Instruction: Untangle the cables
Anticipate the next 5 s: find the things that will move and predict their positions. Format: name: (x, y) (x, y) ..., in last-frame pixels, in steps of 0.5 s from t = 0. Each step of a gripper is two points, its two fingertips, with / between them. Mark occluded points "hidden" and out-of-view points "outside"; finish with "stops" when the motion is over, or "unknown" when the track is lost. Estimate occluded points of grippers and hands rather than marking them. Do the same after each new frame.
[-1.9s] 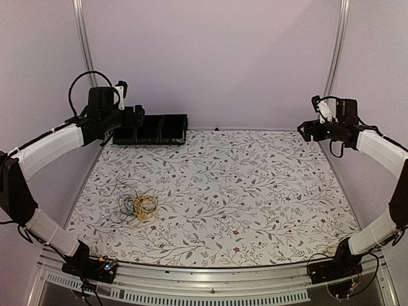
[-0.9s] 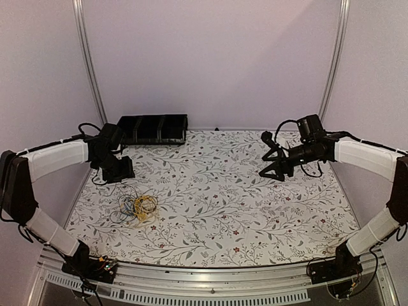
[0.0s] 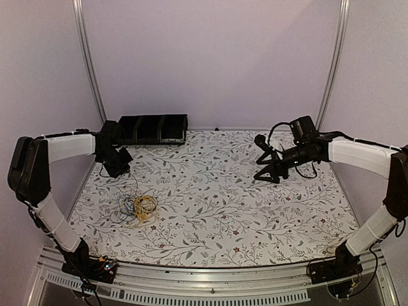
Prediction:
black cable: (129, 188) (156, 151) (170, 76) (164, 74) (141, 104) (126, 106) (124, 107) (125, 120) (127, 125) (127, 129) (127, 129)
black cable: (142, 203) (147, 194) (162, 191) (169, 191) stops
yellow cable: (143, 209) (147, 209) (150, 209) stops
robot's left gripper: (129, 171)/(129, 171) (173, 119)/(173, 119) (163, 16)/(163, 16) (161, 28)/(161, 28) (130, 73)/(130, 73) (110, 75)/(110, 75) (109, 80)/(109, 80) (117, 96)/(117, 96) (129, 112)/(129, 112) (130, 121)/(134, 118) (115, 114)/(124, 108)
robot's right gripper: (254, 178)/(257, 163) (223, 149)/(228, 135) (219, 151)/(223, 139) (219, 151)/(223, 139) (229, 162)/(233, 147) (241, 168)/(245, 150) (243, 173)/(247, 155) (245, 179)/(250, 161) (246, 182)/(250, 164) (247, 185)/(251, 167) (246, 187)/(250, 169)

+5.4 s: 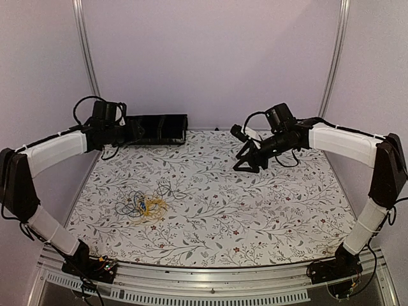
black cable: (169, 191) (169, 191) (169, 191) (190, 150) (212, 108) (220, 91) (216, 121) (212, 152) (206, 154) (210, 156) (211, 156)
robot's left gripper: (133, 136)/(144, 132) (156, 175)/(167, 174) (159, 188)/(167, 186) (159, 194)/(167, 192) (161, 195)/(168, 193) (164, 192)/(172, 191) (177, 151)/(186, 151) (204, 121)/(212, 124) (218, 129)/(223, 131) (203, 122)/(205, 123) (192, 112)/(198, 114)
robot's right gripper: (234, 169)/(237, 158) (203, 191)/(205, 182) (188, 197)/(191, 187) (183, 193)/(183, 192) (215, 126)/(215, 125) (236, 91)/(236, 90) (236, 125)/(236, 125) (225, 134)/(225, 134) (223, 135)/(223, 135) (221, 139)/(221, 139) (221, 140)/(221, 139)

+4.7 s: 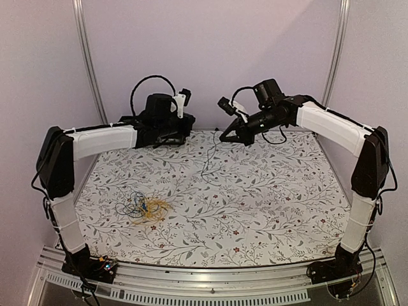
black cable: (212, 157) (211, 156) (206, 155) (196, 142) (178, 125) (148, 112) (131, 114) (128, 123) (127, 127) stops
robot's left gripper: (194, 120)/(194, 120) (197, 117)/(204, 121) (217, 127)/(221, 132) (218, 129)/(218, 129) (184, 107)/(184, 107) (142, 89)/(142, 89) (123, 93)/(123, 93) (126, 111)/(126, 111) (124, 118)/(124, 118) (126, 123)/(126, 123) (119, 118)/(129, 115)
robot's right gripper: (221, 140)/(221, 139) (221, 139)/(221, 139) (221, 138)/(221, 138) (221, 139)/(222, 137) (225, 152)/(229, 143) (230, 161)/(234, 152) (232, 168)/(237, 160) (237, 178)/(242, 170) (238, 178)/(242, 169) (239, 176)/(244, 167) (241, 175)/(245, 165)

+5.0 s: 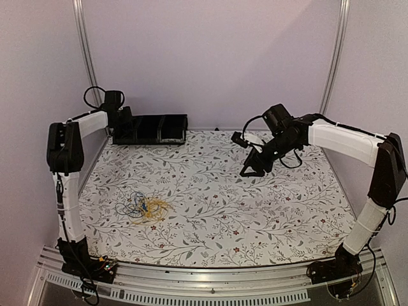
blue cable: (135, 203) (135, 203) (135, 203) (135, 203) (135, 203) (135, 203) (135, 203) (143, 199) (169, 185) (167, 181) (156, 153)
blue cable: (131, 207) (131, 207) (131, 207) (131, 207) (131, 207) (131, 207) (131, 207) (138, 204) (167, 197) (174, 196) (173, 197)
yellow cable: (152, 210) (152, 210) (152, 210) (152, 210) (152, 210) (152, 210) (152, 210) (154, 210) (160, 208) stops
robot's left gripper: (119, 118)/(129, 115) (128, 130)/(140, 127) (132, 182)/(142, 180) (138, 193)/(142, 193) (142, 189)/(149, 189) (139, 194)/(142, 195) (138, 195)/(141, 196) (145, 191)/(145, 191) (177, 165)/(177, 165) (160, 167)/(160, 167) (136, 81)/(136, 81)
robot's right gripper: (241, 175)/(245, 165) (236, 158)/(239, 148) (223, 161)/(225, 153) (225, 172)/(226, 163) (224, 170)/(226, 162) (223, 170)/(225, 162) (222, 170)/(224, 162) (221, 169)/(223, 161) (191, 159)/(196, 145) (156, 180)/(158, 176) (160, 194)/(161, 193)

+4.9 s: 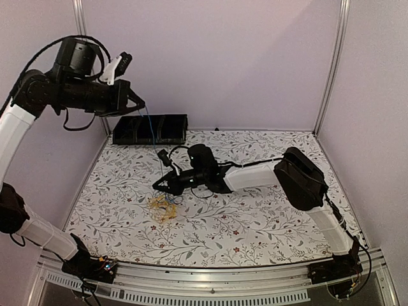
blue cable: (158, 159) (147, 126) (121, 82) (27, 98) (110, 109) (130, 110) (144, 98) (145, 95) (130, 93) (135, 96) (136, 89)
blue cable: (171, 197) (179, 198) (183, 193) (197, 184) (206, 184) (210, 184) stops
yellow cable: (163, 208) (163, 208) (168, 207) (179, 200) (183, 197) stops
robot's left gripper: (144, 105)/(144, 105) (121, 38)/(121, 38) outside outside (97, 55)/(97, 55) (121, 57)/(121, 57) (121, 38)/(121, 38) (129, 39)/(129, 39) (116, 34)/(116, 34) (121, 39)/(121, 39) (119, 31)/(119, 31)
robot's right gripper: (155, 186)/(155, 185) (166, 196)/(171, 195) (168, 193)/(177, 190) (184, 190)/(193, 185) (186, 159)/(191, 145) (215, 165)/(218, 146) (230, 176)/(232, 155) (232, 181)/(236, 161) stops

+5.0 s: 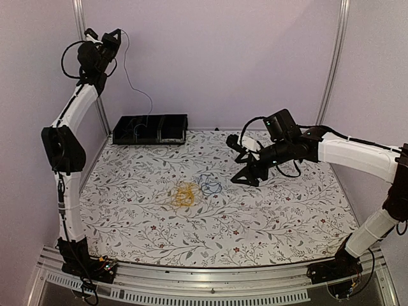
blue cable: (136, 89) (142, 111) (143, 121) (145, 125) (146, 127) (147, 129) (146, 132) stops
robot's left gripper: (119, 32)/(119, 32) (127, 59)/(127, 59) (141, 83)/(141, 83) (152, 98)/(152, 98) (158, 75)/(158, 75) (151, 105)/(151, 105) (145, 116)/(145, 116) (143, 117)/(148, 113) (135, 111)/(141, 106) (130, 129)/(136, 125) (131, 137)/(136, 134)
robot's right gripper: (233, 180)/(237, 161) (234, 183)/(238, 164) (235, 185)/(239, 167) (237, 187)/(242, 168) (239, 193)/(244, 175) (240, 195)/(244, 177) (242, 197)/(246, 179) (243, 200)/(247, 182) (241, 197)/(245, 179) stops

